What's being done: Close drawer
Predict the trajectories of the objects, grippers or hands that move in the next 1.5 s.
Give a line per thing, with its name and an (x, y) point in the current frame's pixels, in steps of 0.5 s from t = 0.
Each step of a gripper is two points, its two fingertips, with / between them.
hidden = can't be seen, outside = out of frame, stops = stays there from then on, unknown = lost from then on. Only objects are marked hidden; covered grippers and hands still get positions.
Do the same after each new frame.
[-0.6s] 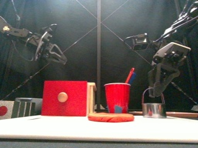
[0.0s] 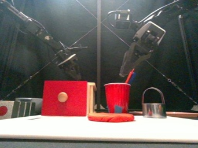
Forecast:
left gripper: (77, 81)/(80, 79) (82, 90)/(85, 88) (82, 91)/(85, 90) (82, 92)/(85, 91)
right gripper: (123, 77)/(120, 75) (86, 87)/(84, 86) (73, 97)/(71, 95) (62, 104)/(60, 103)

